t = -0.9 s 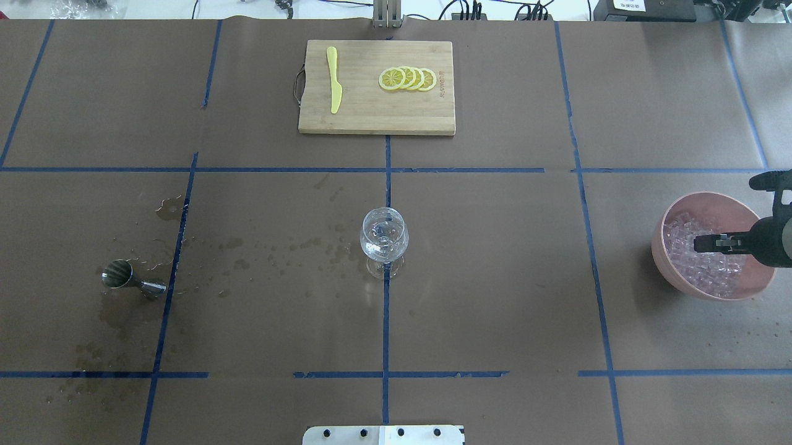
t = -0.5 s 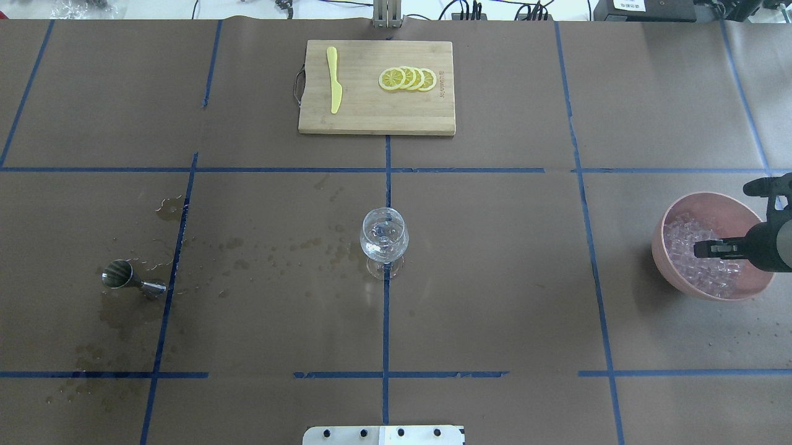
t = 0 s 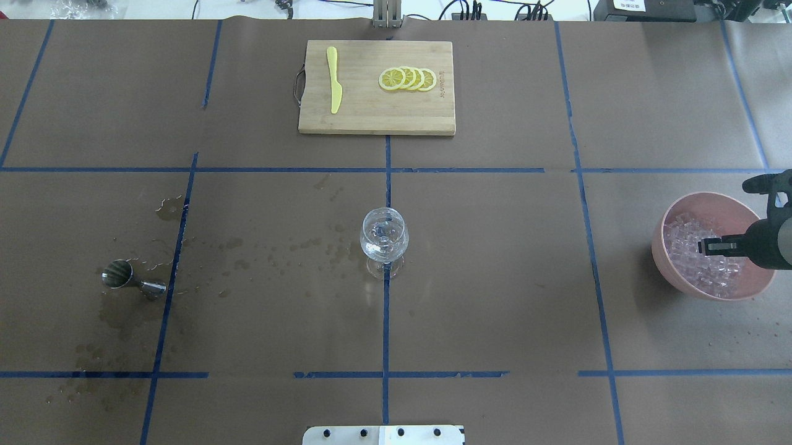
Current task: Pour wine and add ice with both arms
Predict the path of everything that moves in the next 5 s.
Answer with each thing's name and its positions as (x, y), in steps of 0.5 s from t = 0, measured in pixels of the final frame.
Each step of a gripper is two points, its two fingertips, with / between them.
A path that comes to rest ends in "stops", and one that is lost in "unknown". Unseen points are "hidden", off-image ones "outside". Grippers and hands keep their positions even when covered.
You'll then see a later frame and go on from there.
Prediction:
clear ice cube: (700, 247) (670, 213) (617, 182) (533, 180) (493, 189) hidden hidden hidden hidden (384, 236) (384, 236)
robot's right gripper: (699, 247)/(712, 247) (687, 220)/(699, 219) (620, 181)/(633, 180) (517, 178)/(532, 178) (421, 204)/(436, 205) (369, 216)/(384, 217) (376, 223)/(391, 224) (373, 229)/(392, 231) (353, 226)/(413, 229) (431, 179)/(490, 175) (577, 137)/(632, 120)

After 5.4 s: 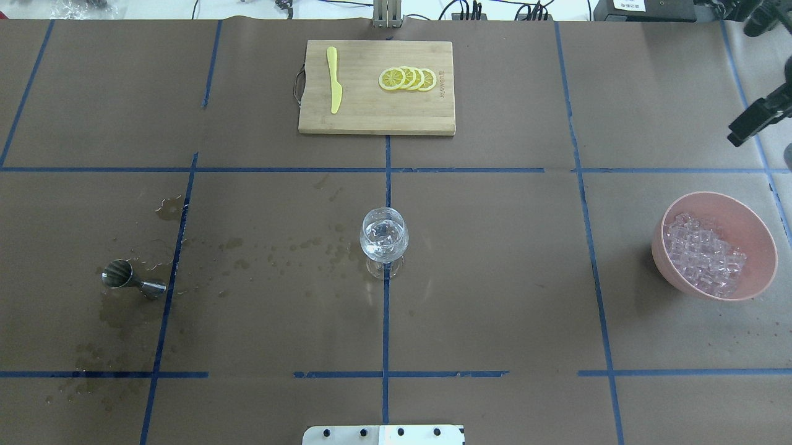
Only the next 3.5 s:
robot's right gripper: (730, 143)/(778, 117) outside outside outside outside stops

